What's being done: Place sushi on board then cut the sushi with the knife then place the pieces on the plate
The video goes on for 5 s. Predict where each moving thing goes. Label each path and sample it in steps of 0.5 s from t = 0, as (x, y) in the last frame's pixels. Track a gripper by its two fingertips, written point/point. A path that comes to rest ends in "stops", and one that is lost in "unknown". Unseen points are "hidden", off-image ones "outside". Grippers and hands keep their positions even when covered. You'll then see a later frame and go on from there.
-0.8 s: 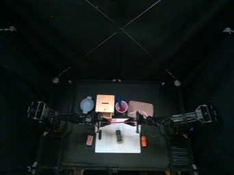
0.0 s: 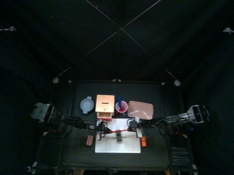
right gripper: (127, 129)/(128, 130) (128, 129)/(128, 130) (128, 130)/(128, 131) (127, 130)/(128, 132) (127, 130)/(127, 131) (127, 130)/(127, 131) (126, 131)/(126, 132) (125, 130)/(125, 132) (125, 131)/(125, 133) (125, 134)/(125, 136) (124, 134)/(125, 135)

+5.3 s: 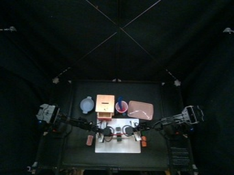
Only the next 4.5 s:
red knife: (118, 134) (118, 137) (118, 136) (118, 138) stops
right gripper: (124, 133)/(124, 135) (123, 136)/(124, 137) (123, 135)/(123, 136) (125, 137)/(125, 138) stops

